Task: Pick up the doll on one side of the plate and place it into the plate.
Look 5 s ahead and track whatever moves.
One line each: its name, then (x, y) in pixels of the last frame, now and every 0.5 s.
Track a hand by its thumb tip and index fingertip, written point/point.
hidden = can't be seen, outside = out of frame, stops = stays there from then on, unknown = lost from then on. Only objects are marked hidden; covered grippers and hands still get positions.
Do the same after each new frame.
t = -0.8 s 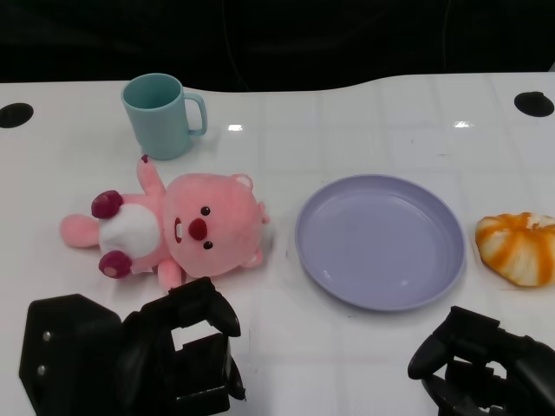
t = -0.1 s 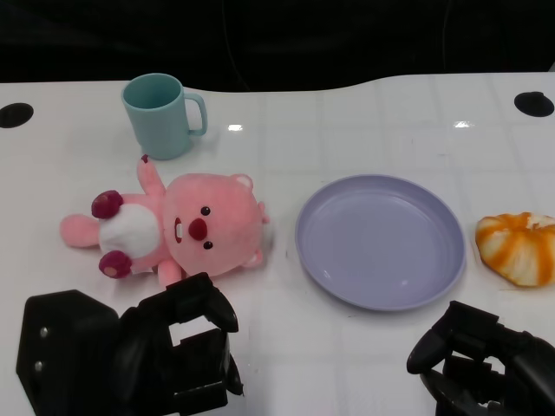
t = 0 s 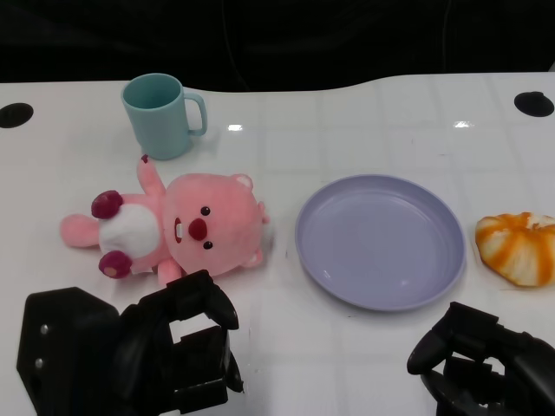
left robot hand: (240, 390)/(236, 328) (245, 371)/(246, 310) (242, 333)/(243, 263) (227, 285)/(223, 195) (170, 263)/(171, 140) (160, 254)/(153, 143) (159, 256)/(157, 162) (160, 254)/(169, 177) (157, 250)/(165, 183) (154, 249)/(161, 188) (153, 252)/(157, 190)

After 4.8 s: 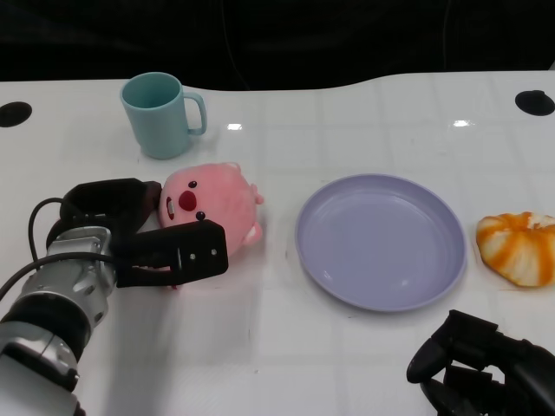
pink plush doll: (171, 218) (170, 218) (181, 213) (235, 202) (304, 200) (342, 213) (380, 226) (374, 226) (369, 225) stops
left robot hand: (153, 251)/(160, 192) (154, 252)/(154, 189) (165, 249)/(163, 179) (216, 237)/(222, 158) (283, 229)/(297, 149) (317, 232)/(338, 159) (351, 236)/(379, 168) (338, 238)/(365, 146) (325, 241)/(351, 123) (322, 255)/(333, 145) (282, 270)/(302, 231)
right robot hand: (422, 382)/(409, 380) (422, 382)/(409, 379) (421, 382)/(409, 379) (419, 384)/(405, 382) (414, 387)/(400, 384) (411, 389)/(398, 387) (409, 392)/(396, 389) (410, 393)/(397, 390) (411, 393)/(398, 391) (411, 393)/(398, 391) (411, 400)/(397, 397)

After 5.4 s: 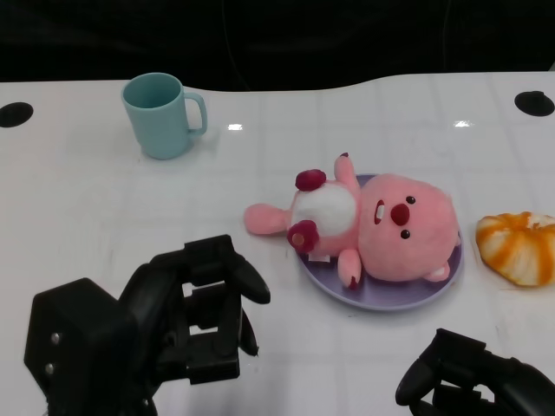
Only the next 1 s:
left robot hand: (256, 354)/(267, 301) (238, 396)/(238, 330) (234, 405)/(234, 337)
right robot hand: (412, 404)/(398, 401) (408, 396)/(395, 393) (415, 383)/(401, 380)

